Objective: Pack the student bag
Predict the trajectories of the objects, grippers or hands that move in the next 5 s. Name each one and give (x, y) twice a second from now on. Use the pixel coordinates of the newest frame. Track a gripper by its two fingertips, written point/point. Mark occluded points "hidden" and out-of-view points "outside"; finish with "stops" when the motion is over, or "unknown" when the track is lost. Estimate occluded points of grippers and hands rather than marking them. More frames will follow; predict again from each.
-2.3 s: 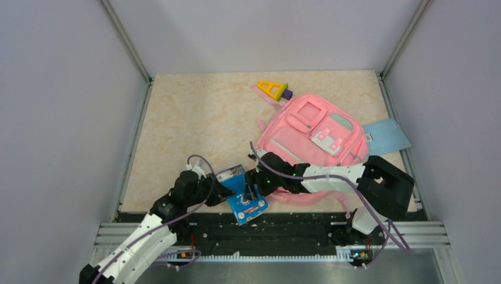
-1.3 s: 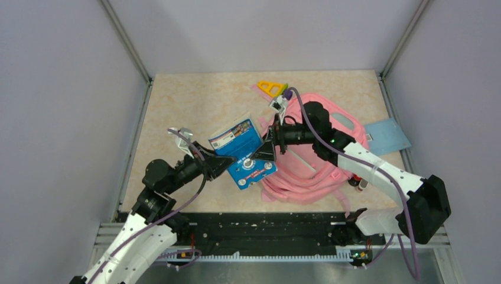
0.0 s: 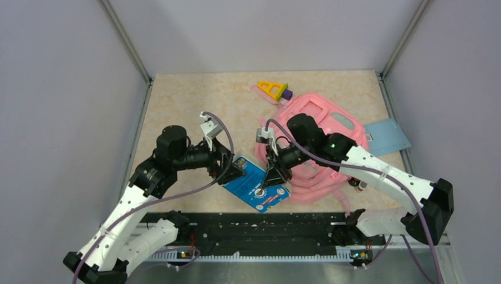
pink backpack: (312, 149) (312, 149) (312, 149) (312, 149) (312, 148) (305, 150) (292, 154) (286, 156) stops
bright blue printed book: (255, 184) (243, 176) (212, 156) (211, 153) (213, 153) (222, 153) (244, 153) (266, 152) (279, 152) stops
robot's left gripper: (236, 157)/(246, 172) (235, 161)/(238, 163) (200, 149)/(203, 148) (198, 147)/(201, 145) (199, 146)/(202, 145) (209, 146)/(212, 145) (235, 151)/(236, 149) (251, 149)/(253, 147) (279, 140)/(282, 138) (249, 140)/(268, 139) (228, 154)/(248, 156)
robot's right gripper: (260, 186)/(260, 183) (257, 178)/(263, 159) (262, 181)/(272, 167) (270, 180)/(280, 166) (278, 177)/(282, 172) (277, 146)/(278, 145) (272, 135)/(273, 134) (271, 136)/(273, 135) (273, 135)/(274, 134) (276, 132)/(278, 131) (273, 135)/(275, 134)

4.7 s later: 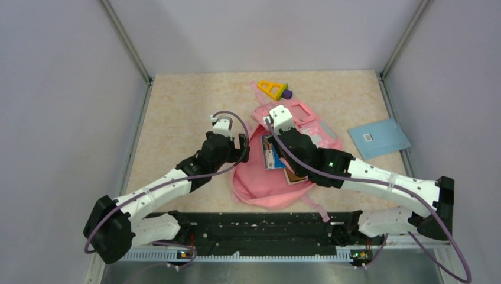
pink backpack: (286, 155) (287, 156) (270, 153) (265, 151) (267, 153) (268, 152) (270, 149) (271, 146) stops
bright blue printed book: (284, 151) (282, 155) (269, 155) (262, 153) hidden hidden hidden hidden hidden hidden hidden
robot's left gripper: (228, 146)/(249, 148) (236, 164)/(236, 164) (230, 172)/(230, 172) (229, 175)/(235, 175) (220, 158)/(234, 159) (212, 161)/(230, 157) (233, 161)/(241, 160) (260, 179)/(268, 181) (237, 172)/(251, 172) (230, 183)/(244, 179) (229, 180)/(242, 177)
robot's right gripper: (275, 133)/(277, 132) (268, 140)/(269, 140) (242, 137)/(242, 137) (239, 137)/(247, 127) (273, 134)/(295, 120) (284, 164)/(306, 160) (287, 161)/(301, 161) (295, 133)/(311, 132) (301, 141)/(321, 142) (306, 166)/(326, 172) (306, 168)/(317, 172)

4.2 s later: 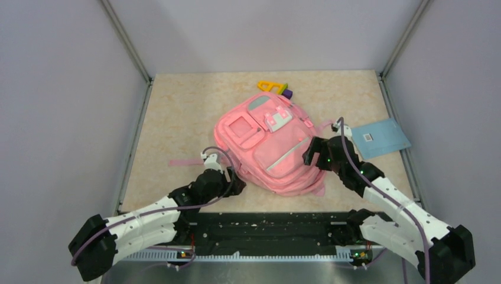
pink backpack: (270, 144) (270, 144) (270, 143) (269, 143) (268, 141) (268, 141) (268, 141) (267, 141) (266, 140) (262, 139) (253, 136)
robot's left gripper: (230, 185)/(245, 183) (229, 182)/(243, 178) (227, 176)/(240, 173) (225, 176)/(236, 174) (228, 176)/(235, 174) (235, 176)/(241, 175) (239, 173)/(243, 172) (242, 171)/(242, 171) (254, 178)/(254, 178) (273, 181)/(273, 181) (285, 180)/(285, 180)
robot's right gripper: (304, 155)/(325, 158) (306, 167)/(326, 174) (309, 167)/(311, 168) (307, 154)/(307, 154) (306, 150)/(306, 151) (305, 150)/(306, 150) (305, 150)/(306, 150) (305, 149)/(305, 150) (304, 146)/(305, 147) (298, 144)/(299, 145) (289, 146)/(289, 147)

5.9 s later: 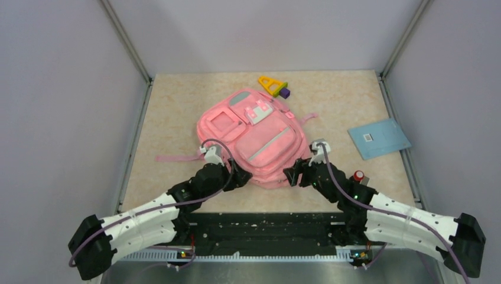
robot's left gripper: (238, 178)/(251, 174) (237, 174)/(248, 168) (237, 174)/(246, 168) (241, 169)/(241, 169) (227, 159)/(227, 159) (222, 156)/(222, 156) (223, 156)/(223, 156) (224, 156)/(224, 156) (222, 152)/(222, 152) (212, 147)/(222, 144) (228, 175)/(238, 169)
robot's right gripper: (284, 169)/(297, 165) (277, 190)/(287, 186) (277, 180)/(285, 179) (276, 176)/(279, 176) (282, 176)/(283, 176) (275, 181)/(280, 179) (251, 183)/(256, 181) (254, 178)/(256, 178) (262, 176)/(264, 176) (271, 170)/(273, 170) (264, 173)/(265, 173)

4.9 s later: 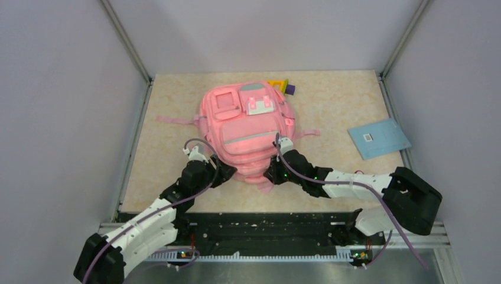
pink backpack: (247, 131) (247, 131) (245, 131) (240, 128) (236, 123) (234, 123) (233, 125) (233, 125) (233, 125) (233, 127) (234, 132)
robot's left gripper: (226, 173)/(235, 168) (232, 172)/(239, 167) (224, 164)/(224, 164) (207, 154)/(207, 154) (204, 149)/(204, 149) (201, 150)/(201, 150) (197, 152)/(197, 152) (197, 152)/(197, 152) (197, 152)/(197, 152) (197, 153)/(197, 153) (198, 156)/(198, 156)
robot's right gripper: (265, 173)/(266, 173) (264, 174)/(265, 174) (279, 164)/(280, 163) (282, 147)/(283, 147) (284, 128)/(285, 128) (276, 123)/(290, 116) (264, 120)/(272, 113) (262, 126)/(265, 123) (265, 126)/(266, 125) (265, 133)/(266, 132) (263, 146)/(263, 146)

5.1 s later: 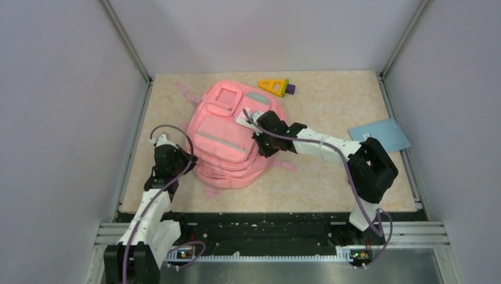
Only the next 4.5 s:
pink backpack: (235, 134) (237, 143) stops
robot's left gripper: (196, 157)/(196, 157) (193, 159)/(193, 159) (194, 161)/(194, 161) (193, 160)/(193, 160) (193, 160)/(193, 160) (188, 159)/(201, 154) (208, 165)/(220, 164) (209, 173)/(221, 171) (225, 179)/(236, 180) (231, 179)/(239, 181)
robot's right gripper: (260, 154)/(261, 153) (249, 174)/(249, 174) (252, 174)/(252, 173) (229, 190)/(230, 189) (207, 182)/(212, 178) (239, 165)/(257, 156) (275, 165)/(295, 165) (283, 153)/(284, 153) (283, 136)/(283, 136) (282, 135)/(283, 135)

